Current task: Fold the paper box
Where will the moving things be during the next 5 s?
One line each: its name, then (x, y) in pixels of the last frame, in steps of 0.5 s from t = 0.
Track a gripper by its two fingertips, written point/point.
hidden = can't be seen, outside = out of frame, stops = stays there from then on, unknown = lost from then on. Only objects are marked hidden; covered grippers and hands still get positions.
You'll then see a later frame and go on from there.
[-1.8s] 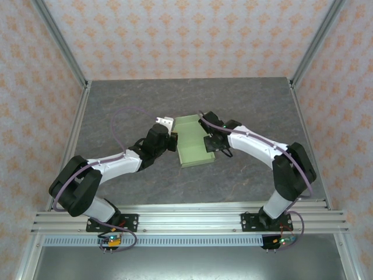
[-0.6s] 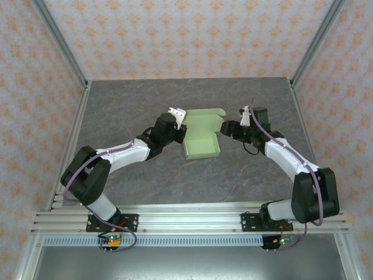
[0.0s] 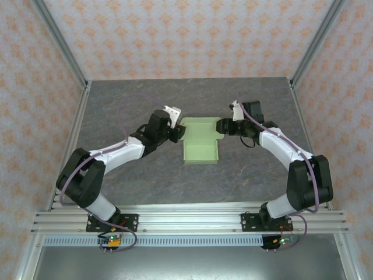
robot's left gripper: (176, 124)/(183, 127) (183, 125)/(184, 126) (185, 125)/(185, 125) (183, 121)/(183, 121) (183, 127)/(184, 127) (184, 134)/(184, 134) (184, 136)/(184, 136) (186, 127)/(186, 127) (180, 123)/(191, 126) (155, 118)/(173, 110) (174, 131)/(184, 119)
robot's right gripper: (217, 126)/(226, 126) (215, 133)/(218, 133) (217, 135)/(217, 135) (215, 127)/(216, 127) (214, 133)/(215, 133) (213, 135)/(220, 135) (222, 134)/(236, 140) (231, 109)/(242, 122) (224, 114)/(233, 130) (221, 102)/(231, 117) (209, 112)/(218, 124)

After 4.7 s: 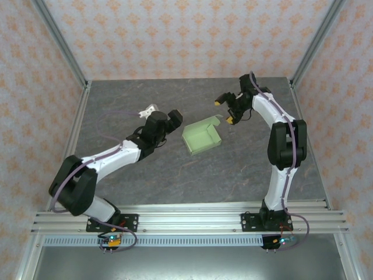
light green paper box: (202, 135) (201, 139) (200, 143) (200, 146) (203, 146) (205, 146) (205, 146) (206, 147) (206, 148) (204, 149) (203, 148)
robot's left gripper: (163, 125)/(177, 114) (179, 132)/(186, 121) (182, 132)/(188, 121) (172, 139)/(181, 125) (183, 146)/(189, 134) (184, 146)/(190, 133) (184, 145)/(190, 132) (188, 146)/(193, 134) (186, 146)/(191, 137) (181, 150)/(186, 144) (173, 140)/(180, 134)
robot's right gripper: (216, 106)/(226, 119) (207, 119)/(215, 130) (206, 121)/(215, 132) (206, 120)/(217, 129) (205, 127)/(213, 136) (211, 120)/(224, 129) (210, 120)/(223, 128) (208, 126)/(216, 133) (212, 132)/(219, 137) stops

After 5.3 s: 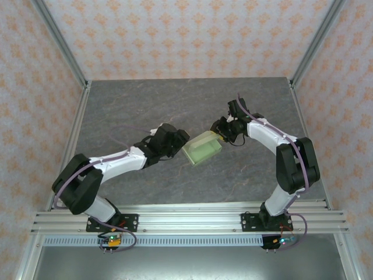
light green paper box: (202, 148) (204, 148) (207, 149) (210, 151) (213, 155) (214, 155) (211, 156) (209, 155) (208, 155) (207, 153) (206, 150)
robot's left gripper: (179, 145)/(187, 137) (188, 149)/(192, 142) (188, 151)/(193, 145) (189, 147)/(196, 145) (192, 146)/(206, 148) (191, 150)/(204, 156) (185, 148)/(199, 155) (170, 153)/(186, 156) (184, 160)/(197, 159) (187, 158)/(193, 156) (188, 154)/(192, 153)
robot's right gripper: (212, 131)/(218, 136) (213, 131)/(218, 136) (216, 135)/(222, 140) (222, 142)/(231, 146) (224, 142)/(235, 145) (225, 143)/(238, 146) (213, 142)/(225, 142) (211, 140)/(218, 139) (214, 142)/(219, 144) (216, 145)/(224, 150) (218, 147)/(227, 150)

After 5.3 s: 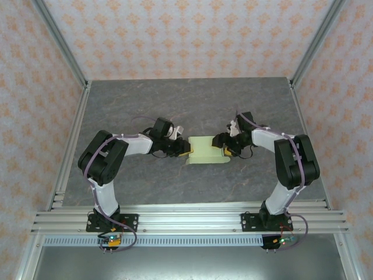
light green paper box: (206, 149) (204, 147) (203, 146) (202, 144) (199, 140) (200, 140) (202, 143) stops
robot's left gripper: (188, 153)/(191, 152) (186, 150)/(189, 149) (184, 149)/(186, 148) (184, 149)/(185, 148) (178, 147)/(184, 144) (170, 135)/(184, 150) (181, 135)/(189, 154) (191, 142)/(193, 152) stops
robot's right gripper: (212, 146)/(222, 152) (211, 142)/(218, 149) (211, 138)/(217, 147) (210, 143)/(218, 152) (209, 138)/(214, 146) (212, 138)/(215, 146) (214, 141)/(217, 149) (215, 139)/(219, 150) (229, 125)/(237, 134) (221, 133)/(231, 129) (216, 133)/(221, 131)

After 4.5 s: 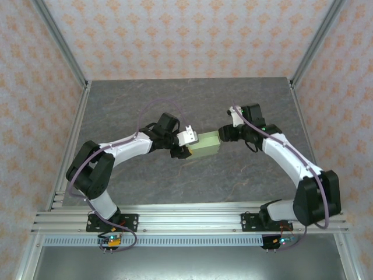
light green paper box: (203, 144) (203, 144) (203, 144) (202, 144) (201, 141) (201, 137) (200, 135) (200, 133) (200, 133) (202, 134) (204, 134)
robot's left gripper: (189, 144)/(192, 153) (191, 143)/(193, 151) (190, 143)/(193, 151) (190, 137)/(195, 147) (173, 131)/(185, 142) (177, 128)/(185, 133) (185, 126)/(187, 128) (188, 124)/(189, 125) stops
robot's right gripper: (221, 133)/(232, 130) (217, 133)/(221, 131) (218, 135)/(219, 134) (219, 135)/(219, 135) (220, 134)/(221, 134) (221, 132)/(222, 132) (221, 132)/(221, 132) (222, 131)/(222, 131) (221, 131)/(221, 131) (219, 131)/(222, 131) (215, 128)/(224, 142)

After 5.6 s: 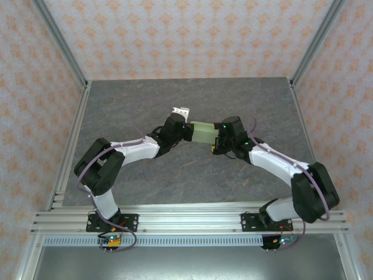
light green paper box: (205, 132) (207, 134) (209, 135) (209, 135) (210, 133) (209, 133) (212, 137) (212, 143) (208, 143) (192, 134) (189, 132)
robot's left gripper: (190, 125)/(192, 126) (192, 126)/(195, 127) (186, 123)/(202, 127) (184, 130)/(198, 133) (183, 128)/(197, 130) (183, 126)/(197, 129) (185, 131)/(200, 138) (175, 122)/(192, 128) (143, 124)/(163, 122) (105, 133)/(126, 127) (102, 138)/(123, 133)
robot's right gripper: (214, 128)/(213, 145) (220, 127)/(219, 141) (222, 128)/(222, 138) (221, 127)/(222, 138) (228, 116)/(230, 131) (223, 127)/(225, 142) (246, 117)/(248, 134) (244, 121)/(251, 135) (215, 145)/(227, 150) (197, 139)/(210, 139) (246, 121)/(269, 125)

